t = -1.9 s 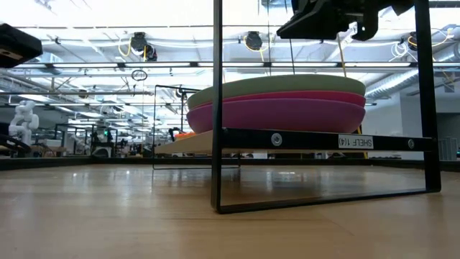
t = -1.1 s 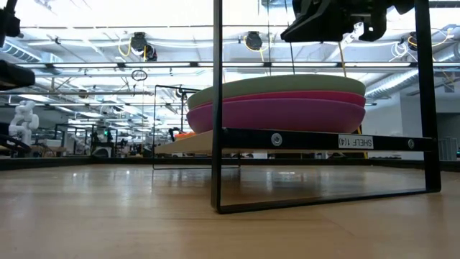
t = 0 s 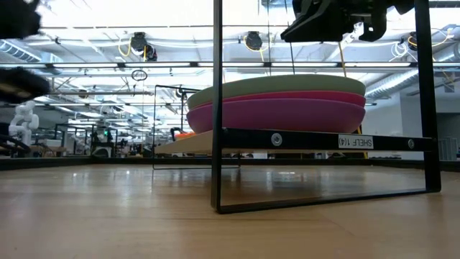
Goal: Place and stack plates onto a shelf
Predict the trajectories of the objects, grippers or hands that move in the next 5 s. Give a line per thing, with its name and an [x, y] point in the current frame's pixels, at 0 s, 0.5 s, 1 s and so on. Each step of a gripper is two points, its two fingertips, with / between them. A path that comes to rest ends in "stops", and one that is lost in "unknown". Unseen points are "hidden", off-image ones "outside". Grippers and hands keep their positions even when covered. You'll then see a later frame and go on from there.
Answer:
purple plate: hidden [61, 40] [176, 48] [211, 37] [248, 33] [275, 49] [270, 79] stops
robot's left gripper: outside [89, 68]/[88, 67] [155, 58]/[155, 57] [173, 48]/[174, 48] [208, 47]/[208, 47] [231, 56]/[232, 54] [231, 80]/[232, 79] [231, 79]/[234, 76] [231, 58]/[238, 49] outside [162, 11]/[161, 9]
robot's right gripper: [287, 37]/[283, 36] [288, 32]/[283, 31] [288, 32]/[284, 32] [295, 40]/[295, 40] outside outside [317, 0]/[317, 0] [317, 1]/[317, 1] [318, 3]/[318, 3] [318, 3]/[318, 3] [322, 10]/[322, 10]

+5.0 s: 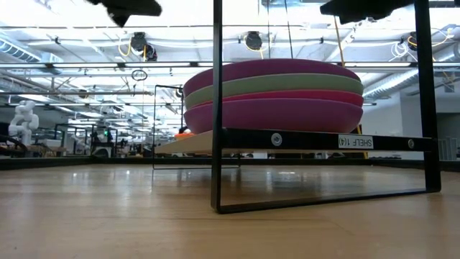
robot's left gripper: [162, 11]/[161, 9] [115, 36]/[115, 35] [102, 69]/[102, 69] [93, 77]/[93, 77] [91, 80]/[91, 80] [93, 65]/[93, 64] [102, 69]/[102, 69] [103, 58]/[103, 58] [91, 43]/[91, 43] [105, 54]/[105, 54] [107, 61]/[107, 61]
robot's right gripper: [322, 10]/[322, 10] [337, 34]/[337, 34] [343, 66]/[343, 66] [346, 85]/[346, 85] [347, 77]/[347, 77] [352, 72]/[352, 72] [356, 77]/[356, 77] [362, 70]/[362, 70] stops

